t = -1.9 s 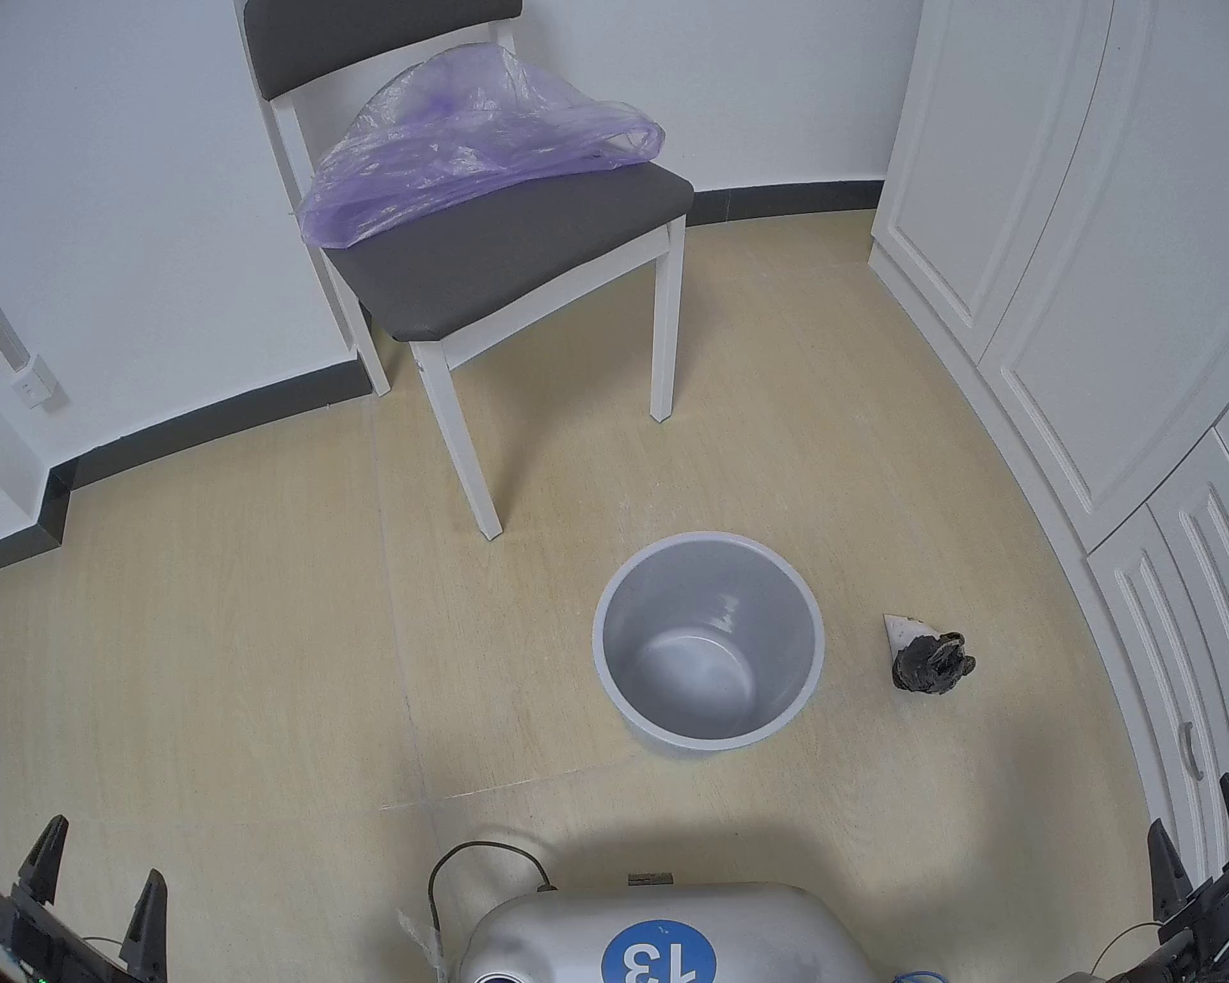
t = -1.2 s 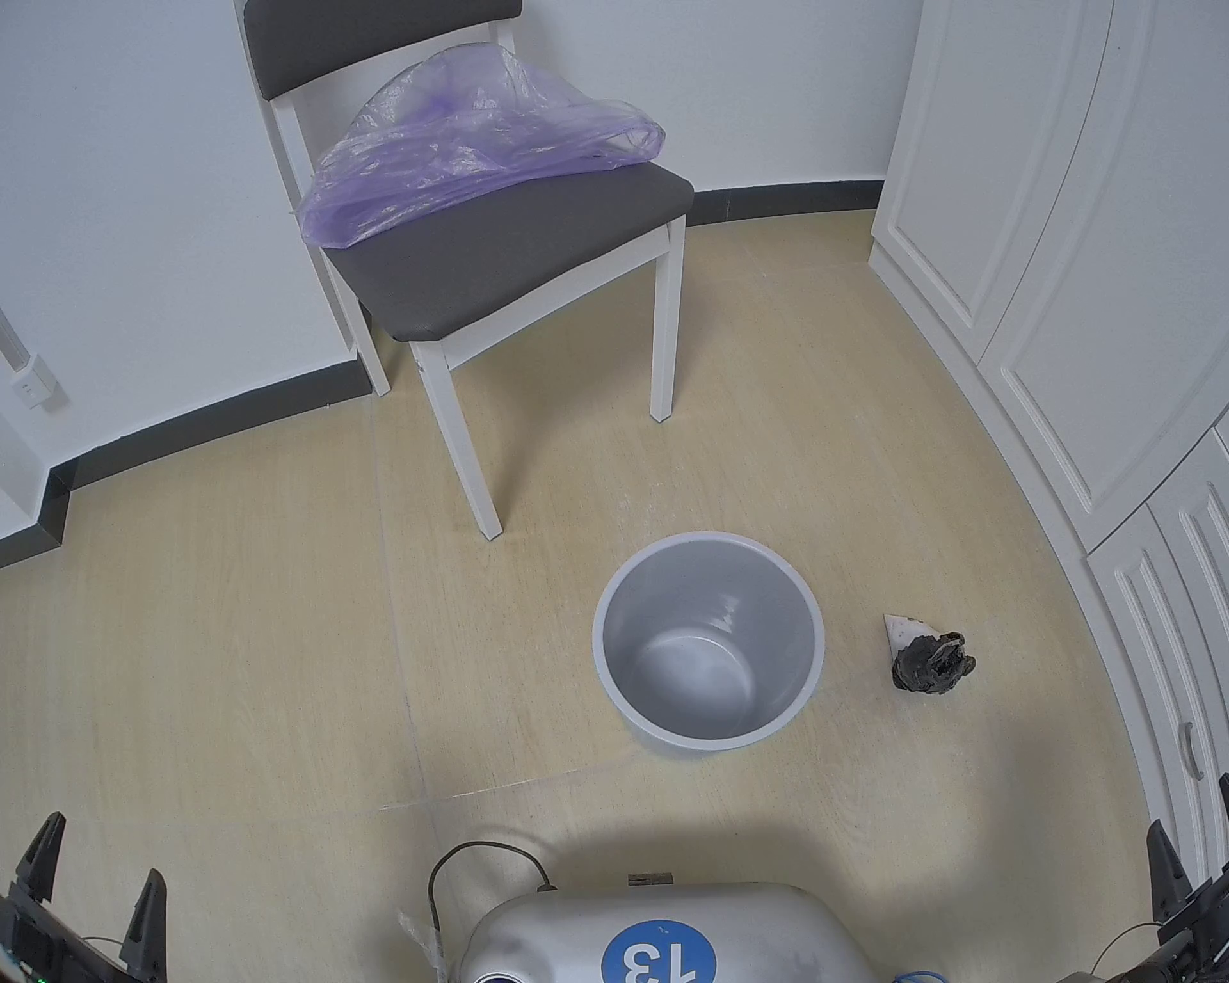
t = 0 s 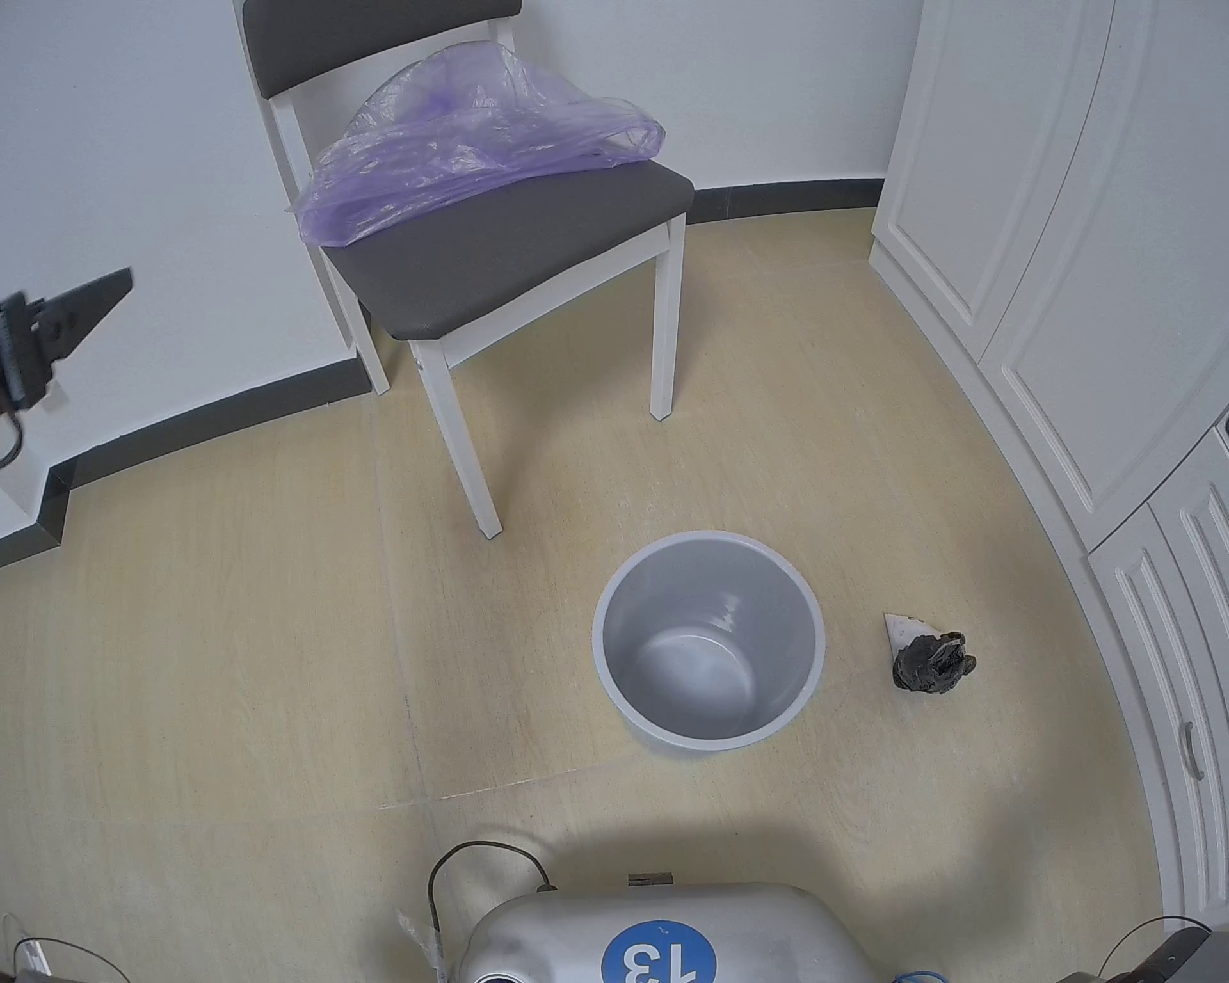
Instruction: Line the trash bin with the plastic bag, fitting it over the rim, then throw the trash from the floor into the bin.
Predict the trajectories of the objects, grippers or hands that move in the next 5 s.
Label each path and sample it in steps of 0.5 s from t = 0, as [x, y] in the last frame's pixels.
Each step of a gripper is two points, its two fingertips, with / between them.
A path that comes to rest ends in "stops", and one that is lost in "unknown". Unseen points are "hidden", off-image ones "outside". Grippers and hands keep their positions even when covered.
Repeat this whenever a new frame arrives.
robot's left gripper: [67, 294]/[153, 274] [200, 236]/[286, 233] [227, 252]/[307, 248] [227, 247]/[307, 245] [233, 282]/[310, 285] [225, 244]/[304, 239] [228, 255]/[307, 252] [222, 285]/[298, 281] [231, 278]/[307, 275] [266, 268]/[271, 268] [272, 202]/[277, 202]
robot's right gripper: [1227, 417]/outside [1150, 421]/[1199, 434] [1122, 428]/[1175, 440] [1126, 417]/[1177, 432] [1123, 425]/[1175, 439] [1130, 416]/[1179, 430] [1141, 414]/[1188, 428] [1144, 414]/[1190, 428] [1143, 421]/[1189, 433] stops

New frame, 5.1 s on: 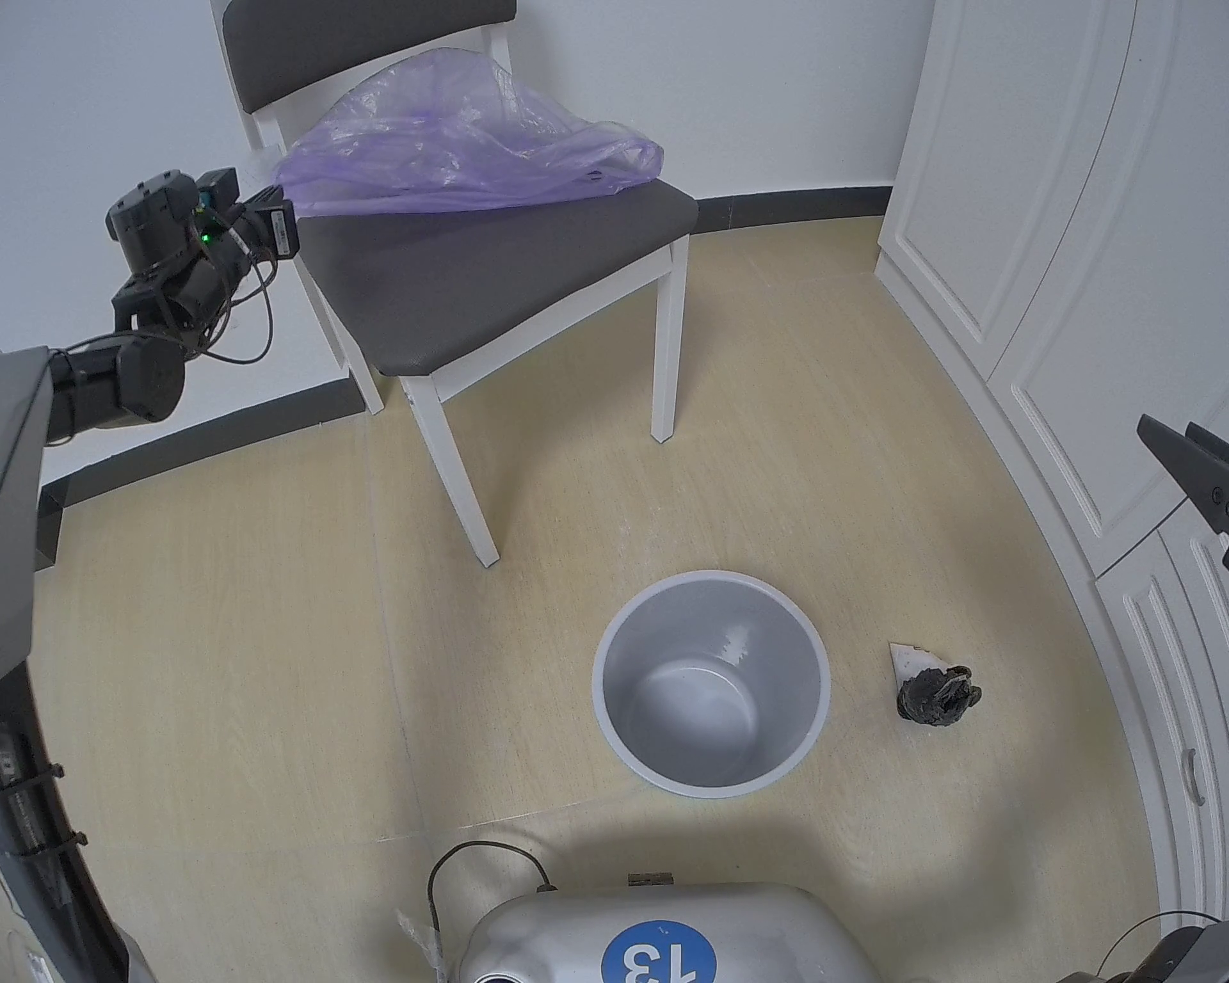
purple plastic bag: [457, 146] [480, 157] [503, 190] [587, 270] [670, 349] [751, 407] [764, 394] [730, 365] [714, 341] [691, 344] [692, 339]
robot's left gripper: [285, 184]/[290, 184] [399, 114]/[405, 115] [473, 83]/[480, 86] outside/[583, 1] outside outside outside outside outside outside outside
robot's right gripper: [1149, 429]/[1192, 436] [1142, 491]/[1185, 476] [1112, 528]/[1160, 503] [1098, 541]/[1148, 515] [1081, 557]/[1135, 528] [1065, 575]/[1123, 544] [1049, 672]/[1102, 615] [1055, 758]/[1094, 662] [971, 834]/[1014, 730] [855, 811]/[923, 741] [805, 853]/[892, 771]

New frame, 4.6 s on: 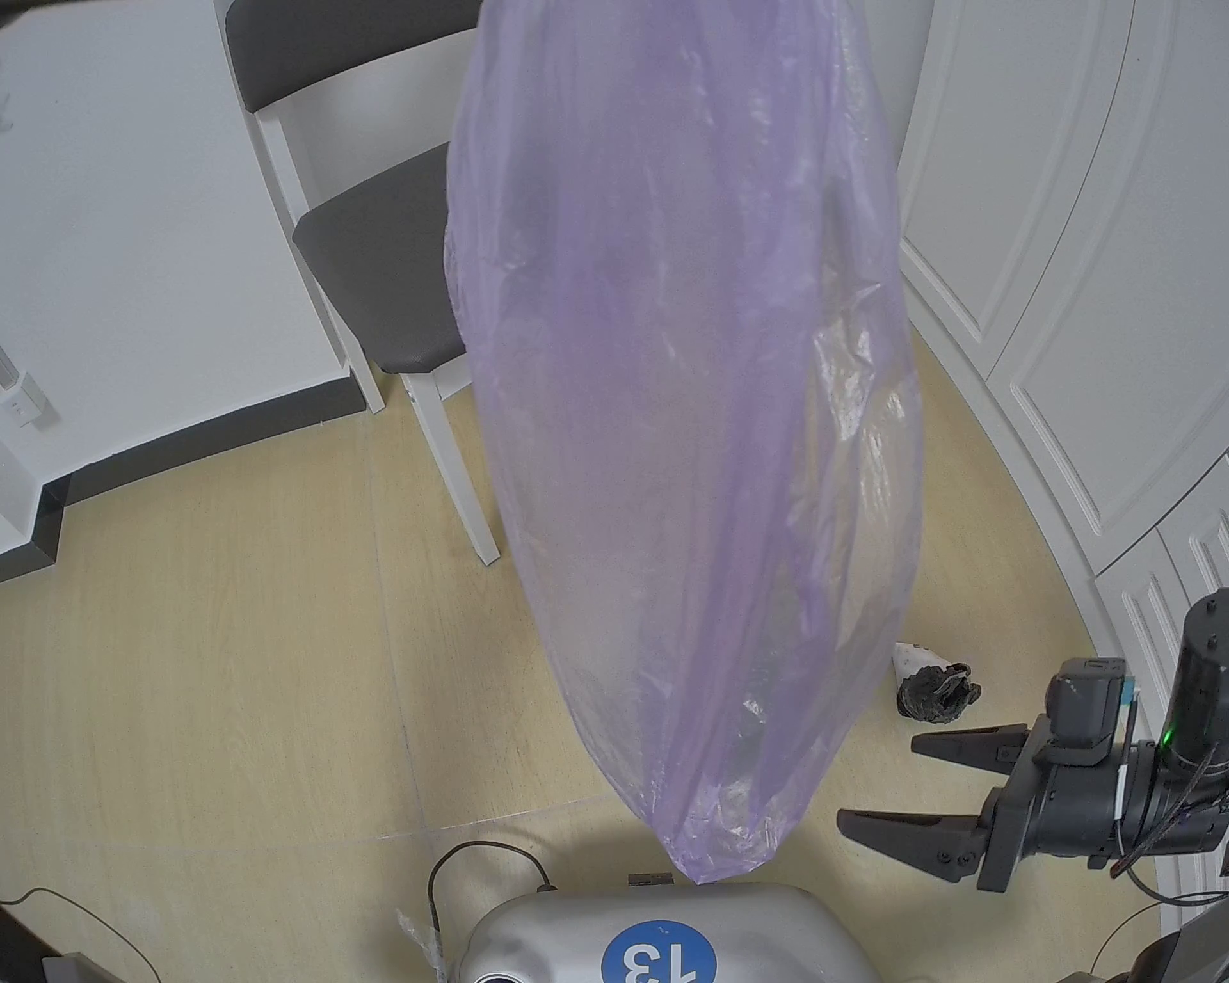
purple plastic bag: [686, 346] [694, 337] [701, 324] [699, 296] [684, 309] [688, 415] [692, 522] [699, 612] [716, 636] [734, 661] [752, 674]
robot's left gripper: outside outside outside outside outside [536, 34]/[546, 35] [465, 378]/[473, 380] [577, 452]/[584, 454] [657, 500]/[664, 502] [682, 516]/[688, 517] [769, 554]/[774, 555]
robot's right gripper: [844, 828]/[915, 755] [789, 842]/[880, 764] [766, 803]/[865, 746] [780, 745]/[869, 716] [817, 706]/[822, 705] [880, 675]/[884, 674] [927, 644]/[930, 643] [893, 614]/[896, 611] [872, 608]/[875, 606] [875, 638]/[878, 636] [881, 688]/[884, 685]

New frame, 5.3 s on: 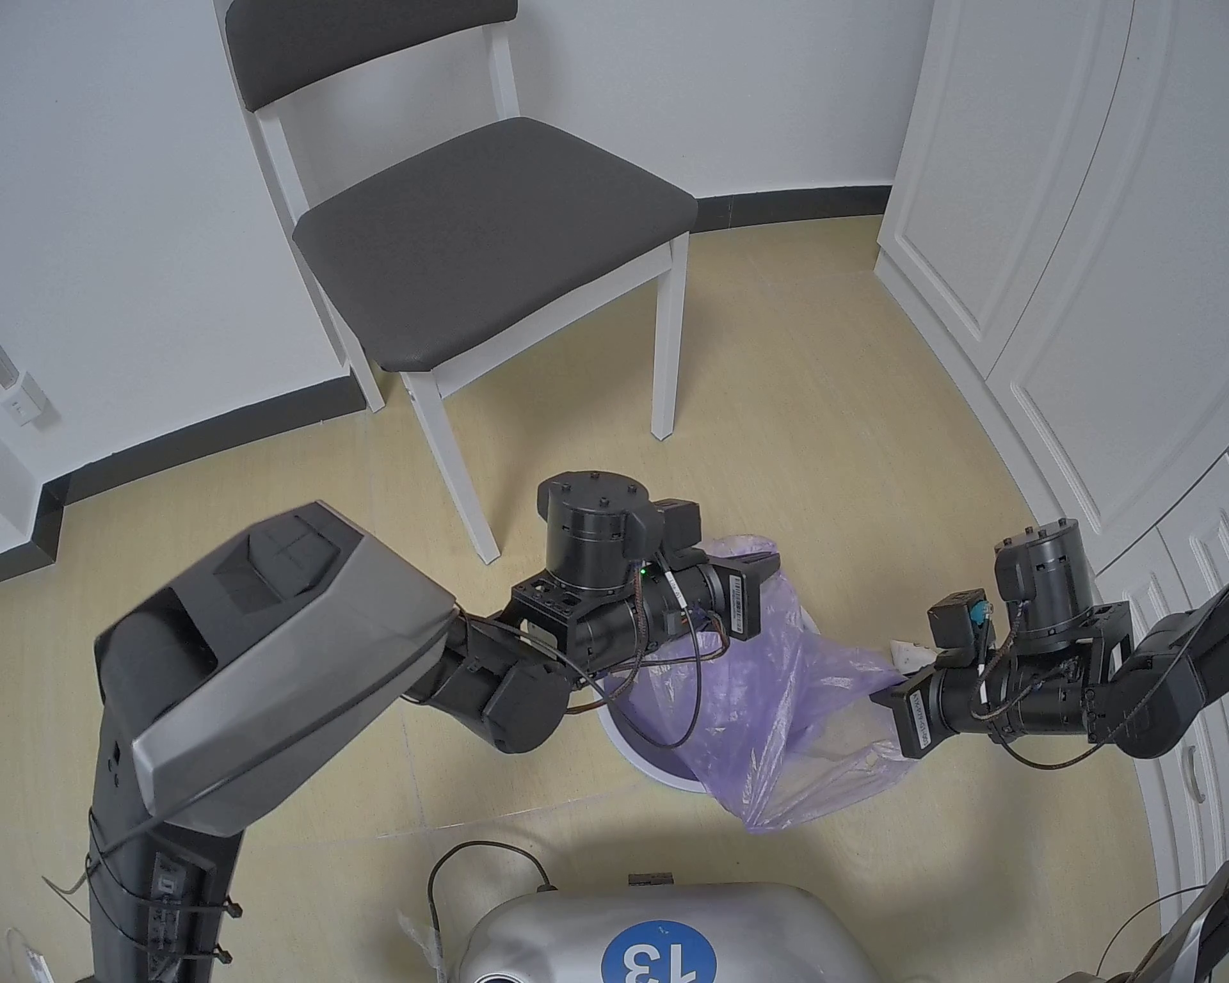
purple plastic bag: [757, 691] [749, 699] [732, 705] [714, 710] [707, 722] [697, 722] [698, 726] stops
robot's left gripper: [769, 563]/[774, 564] [684, 584]/[688, 585] [601, 653]/[604, 655] [565, 659]/[569, 662] [548, 627]/[551, 629] [535, 629]/[538, 631] [534, 648]/[537, 650] [553, 664]/[555, 667] [505, 656]/[532, 727] [485, 654]/[511, 733] [481, 651]/[507, 728]
robot's right gripper: [873, 693]/[876, 690] [872, 673]/[876, 671] [868, 671]/[872, 670] [896, 698]/[899, 696] [908, 785]/[911, 782] [886, 771]/[889, 769] [860, 795]/[901, 762] [838, 787]/[913, 713] [783, 740]/[850, 660] [785, 729]/[848, 659] [815, 682]/[818, 679]

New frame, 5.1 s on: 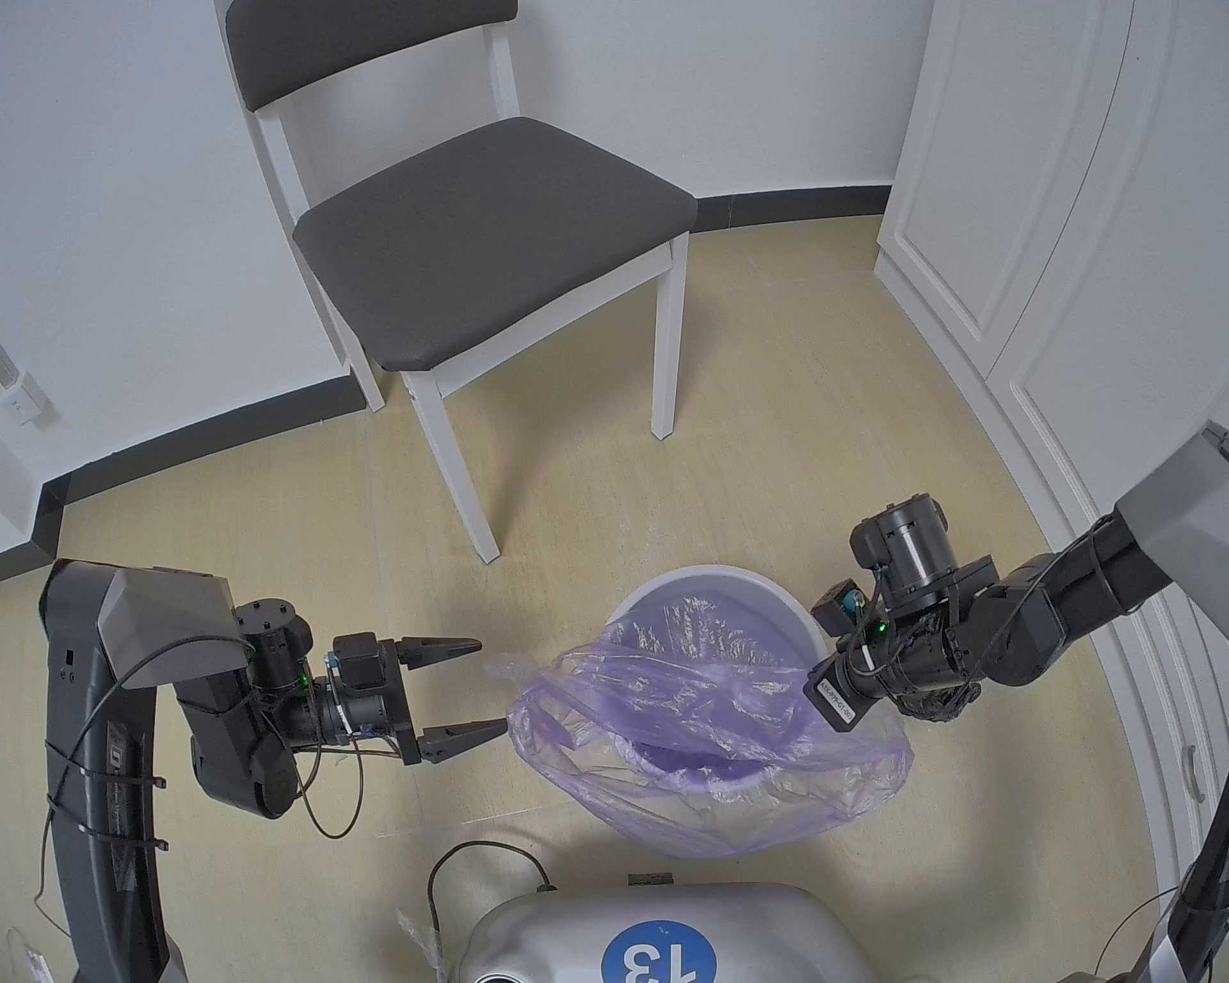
purple plastic bag: [705, 731] [705, 731] [706, 730] [717, 714] [736, 678] [747, 659] stops
robot's left gripper: [480, 651]/[507, 728] [481, 654]/[508, 731] [482, 655]/[508, 733] [466, 642]/[494, 719] [445, 629]/[474, 700] [441, 626]/[471, 697] [440, 618]/[470, 692] [445, 540]/[486, 595] [490, 491]/[566, 516] [568, 513]/[670, 572] [605, 608]/[696, 679]
robot's right gripper: [815, 670]/[818, 667] [798, 713]/[861, 645] [814, 697]/[825, 686] [816, 630]/[819, 628] [777, 541]/[781, 539] [747, 504]/[751, 504] [706, 507]/[742, 506] [721, 528]/[808, 504] [793, 604]/[871, 547] [818, 596]/[892, 534] [808, 572]/[880, 520]

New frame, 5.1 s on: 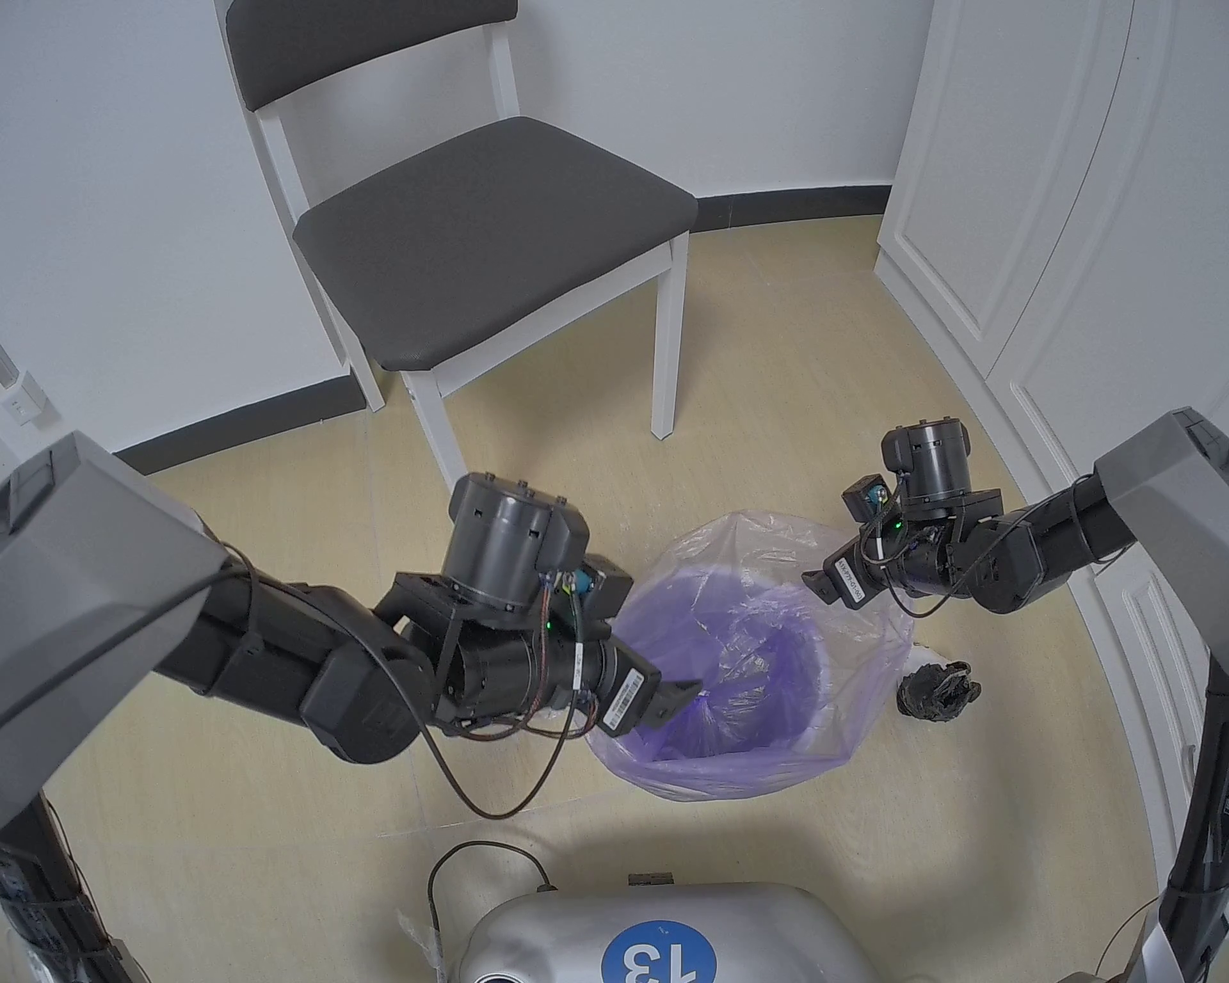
purple plastic bag: [737, 657] [735, 661] [732, 672] [726, 685] [720, 687] [720, 686] [719, 686] [717, 687] [712, 689] [706, 694] [699, 703]
robot's left gripper: [603, 630]/[691, 703] [535, 630]/[618, 692] [512, 643]/[590, 696] [509, 655]/[586, 705] [494, 630]/[574, 676] [495, 619]/[578, 664] [484, 635]/[568, 682] [475, 660]/[558, 710] [465, 650]/[544, 700] [472, 662]/[549, 713] [475, 669]/[552, 722]
robot's right gripper: [807, 574]/[878, 524] [797, 567]/[867, 521] [791, 571]/[859, 531] [787, 586]/[853, 548] [784, 590]/[850, 556] [813, 566]/[883, 526] [750, 706]/[813, 624] [671, 803]/[723, 706] [683, 769]/[688, 760] [661, 826]/[663, 822] [653, 865]/[654, 860]

